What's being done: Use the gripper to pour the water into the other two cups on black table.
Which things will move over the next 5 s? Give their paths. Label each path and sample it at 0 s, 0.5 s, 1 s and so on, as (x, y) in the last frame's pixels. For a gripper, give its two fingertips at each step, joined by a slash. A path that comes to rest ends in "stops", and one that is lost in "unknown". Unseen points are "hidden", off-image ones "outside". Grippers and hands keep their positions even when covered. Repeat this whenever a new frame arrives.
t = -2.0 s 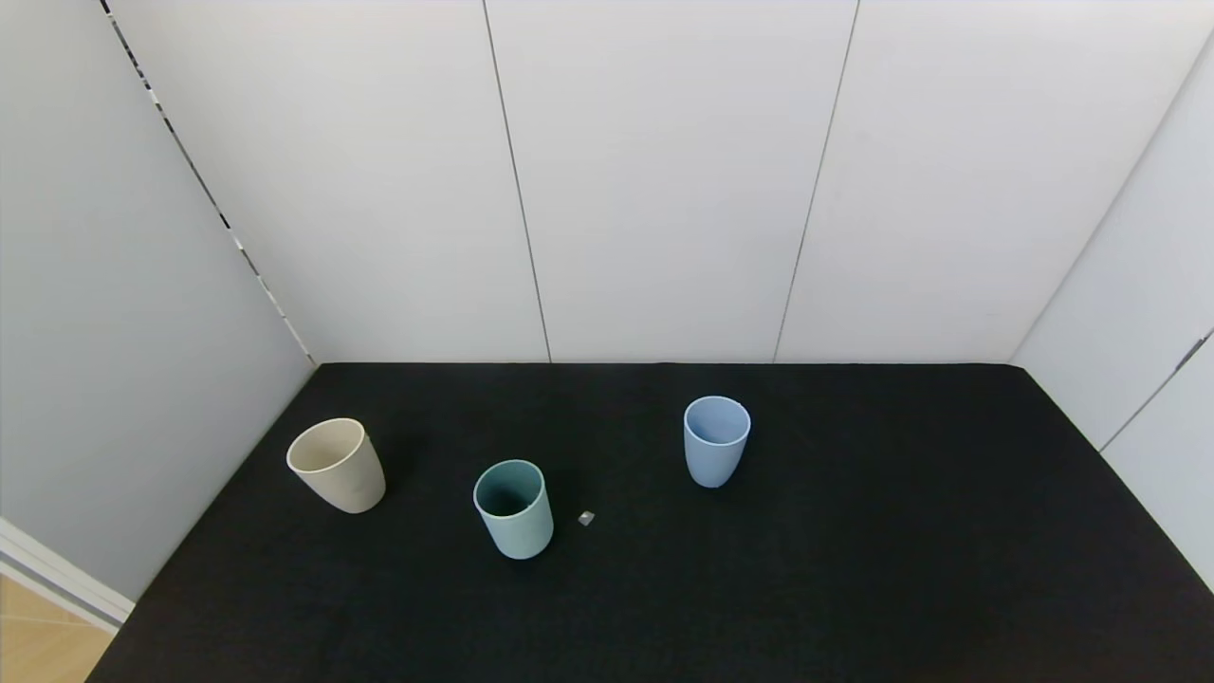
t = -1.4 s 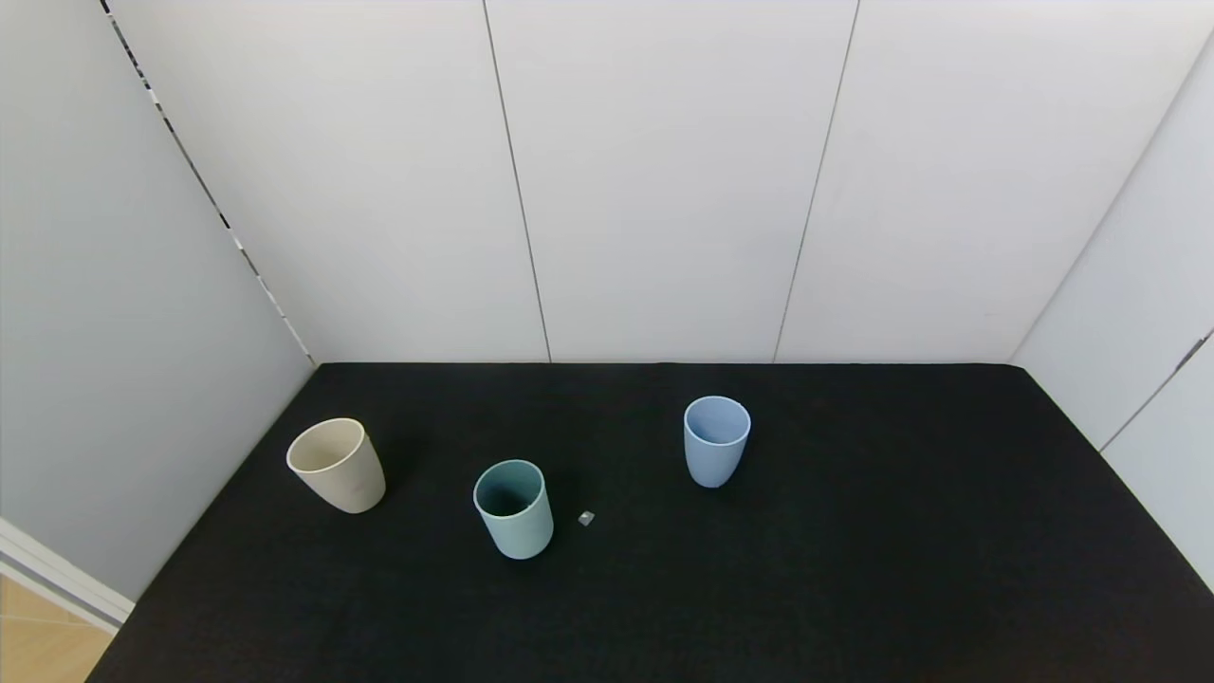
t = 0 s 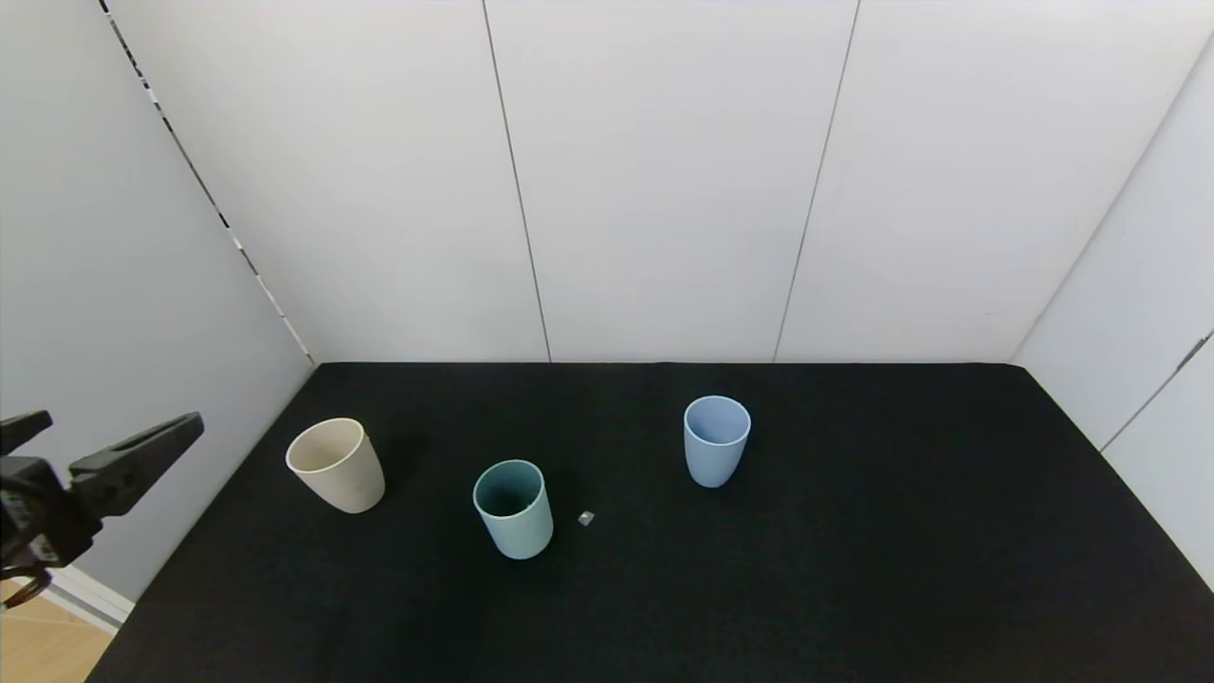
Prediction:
cream cup: (338, 465) (338, 465) (338, 465) (338, 465) (338, 465) (338, 465) (338, 465) (330, 464) (326, 459) (344, 446) (366, 435)
robot's left gripper: (11, 427)/(167, 426) (168, 462)/(279, 454) (222, 508)/(317, 501) (254, 507)/(341, 502) (280, 501)/(360, 499) (292, 465)/(368, 465) (303, 461)/(376, 462) (313, 462)/(366, 463) (312, 460)/(364, 461) (321, 443)/(373, 447) (353, 429)/(405, 442)

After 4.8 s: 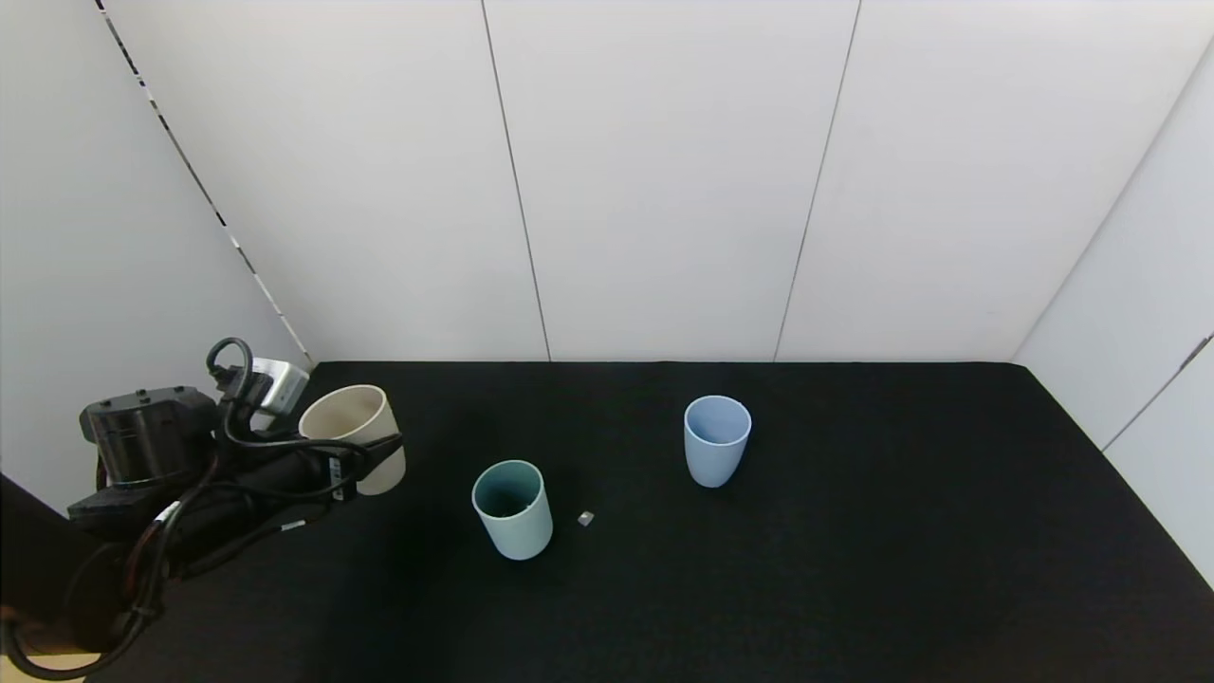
cream cup: (355, 438) (382, 432) (394, 446) (406, 459) (414, 456) (421, 453) (423, 451) (424, 449) (425, 445) stops
robot's left gripper: (337, 431)/(390, 440) (366, 420)/(418, 442) (381, 423)/(429, 457) (393, 438)/(436, 482) (406, 440)/(446, 491) (396, 434)/(434, 487) (392, 429)/(426, 485) (400, 426)/(429, 485) (406, 420)/(431, 481) (411, 415)/(430, 479) (415, 413)/(430, 478)

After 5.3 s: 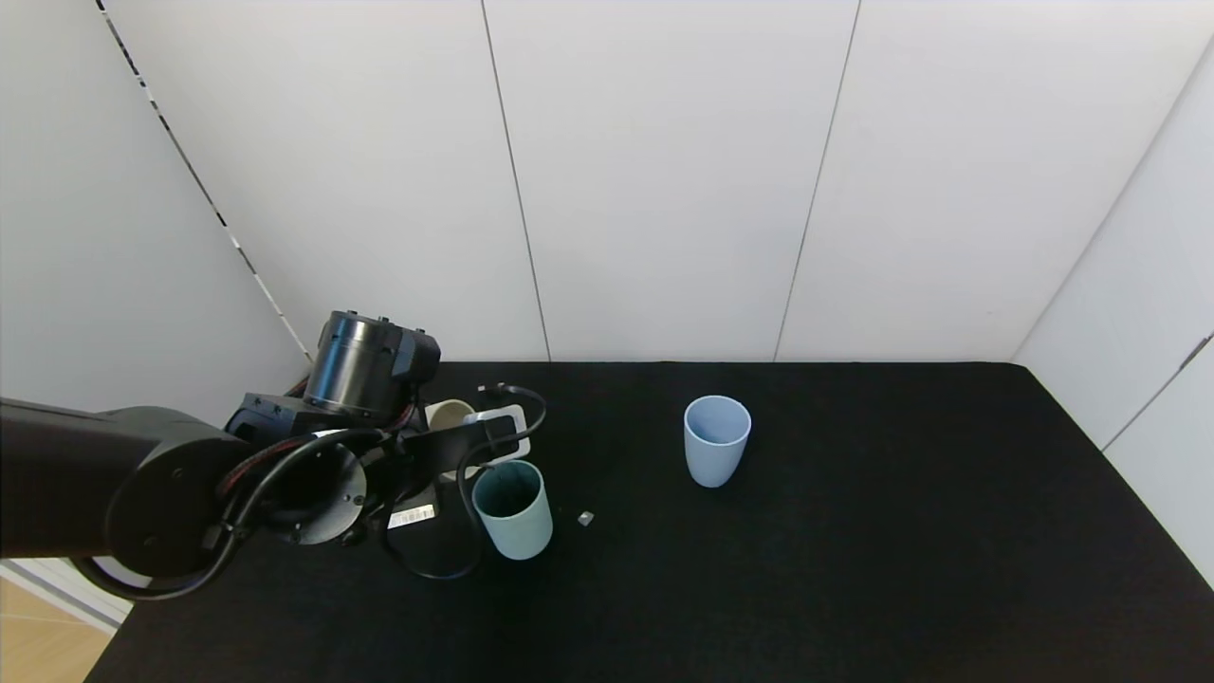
cream cup: (434, 440) (437, 439) (441, 438) (450, 437) (437, 388) (478, 332) (585, 330) (630, 353) (648, 357) (654, 364) (662, 371)
robot's left gripper: (415, 411)/(429, 476) (420, 411)/(432, 477) (421, 410)/(436, 475) (424, 419)/(455, 478) (401, 378)/(447, 429) (445, 307)/(503, 348) (558, 306)/(612, 343) (607, 326)/(652, 366) (620, 329)/(655, 375) (630, 337)/(658, 385) (645, 344)/(666, 396)

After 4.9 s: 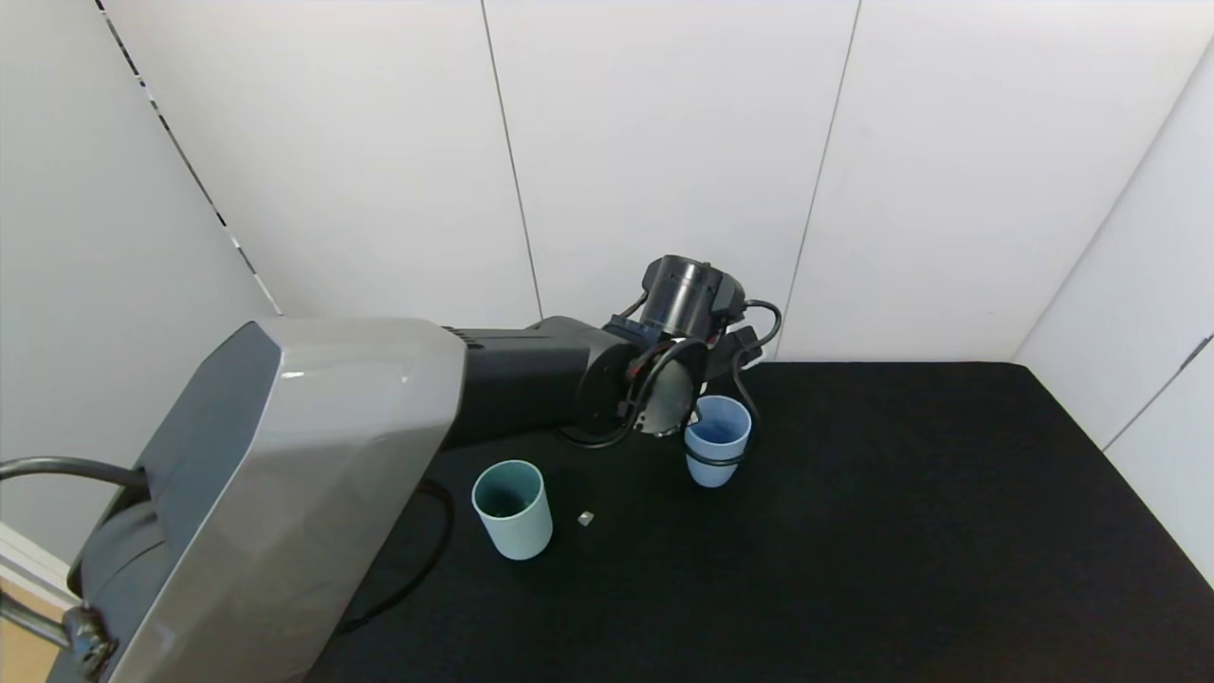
cream cup: (662, 372) (662, 368) (664, 373) (664, 375) (664, 376) (661, 372) (658, 365) (650, 359) (618, 344) (576, 327) (535, 319)
robot's left gripper: (644, 344)/(666, 395) (647, 338)/(663, 391) (653, 342)/(663, 396) (653, 345)/(659, 399) (655, 344)/(658, 399) (657, 338)/(658, 393) (658, 331)/(659, 385) (656, 323)/(661, 378) (627, 325)/(653, 375) (549, 305)/(598, 337) (513, 305)/(564, 324)

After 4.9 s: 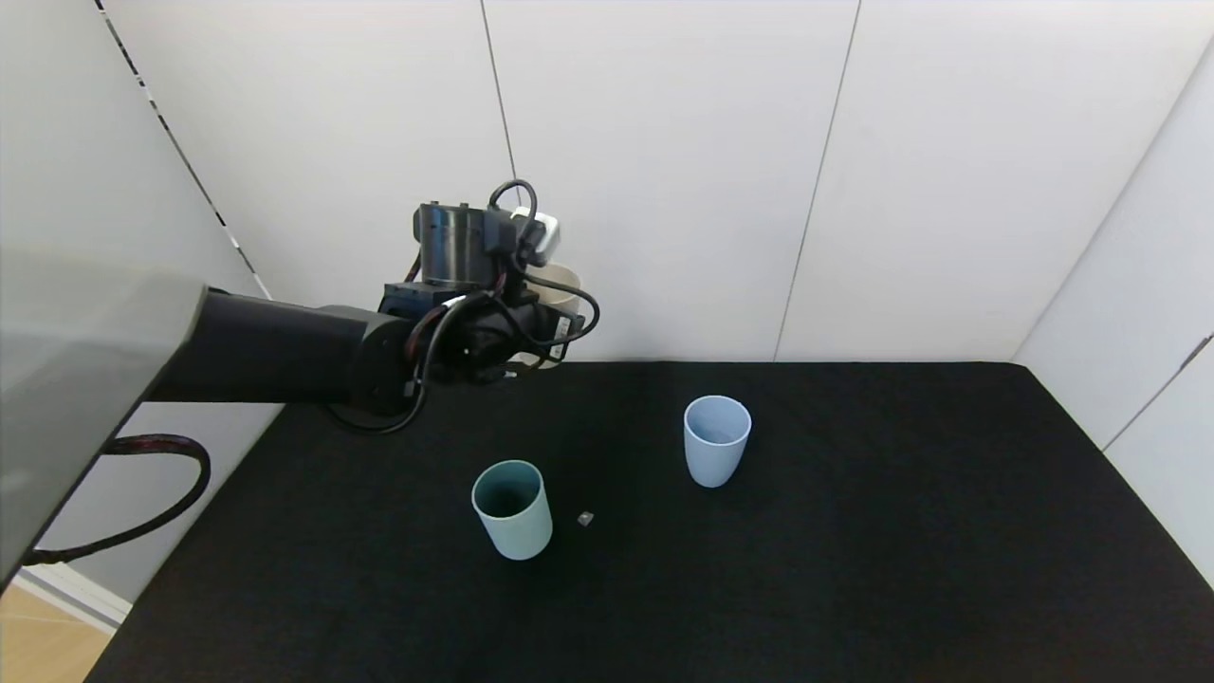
cream cup: (543, 315) (484, 342) (476, 363) (476, 377) (481, 387) (484, 394) stops
robot's left gripper: (519, 300)/(571, 319) (463, 329)/(514, 340) (446, 351)/(494, 358) (457, 370)/(503, 376) (464, 379)/(509, 386) (464, 387)/(507, 393) (465, 391)/(508, 397) (460, 390)/(513, 397) (450, 383)/(510, 391) (441, 372)/(505, 380) (429, 358)/(499, 366)

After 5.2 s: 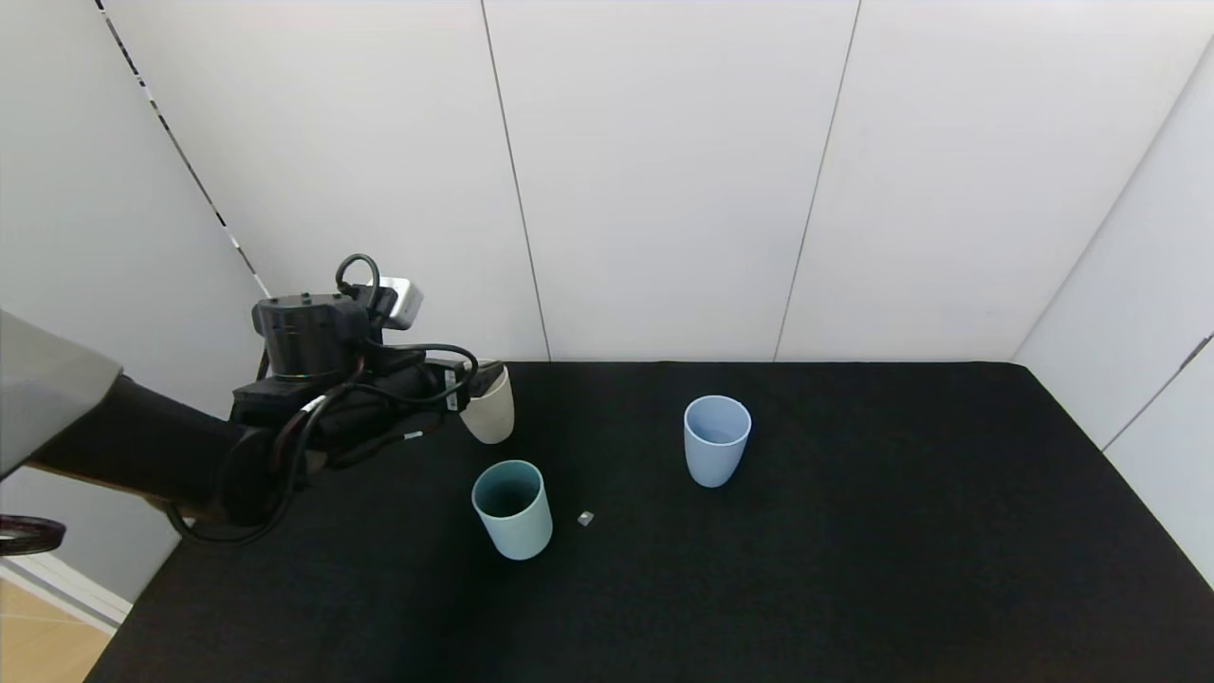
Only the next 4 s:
robot's left gripper: (421, 358)/(494, 367) (363, 359)/(451, 370) (284, 397)/(390, 412) (196, 451)/(318, 470) (55, 568)/(193, 597) outside outside outside outside

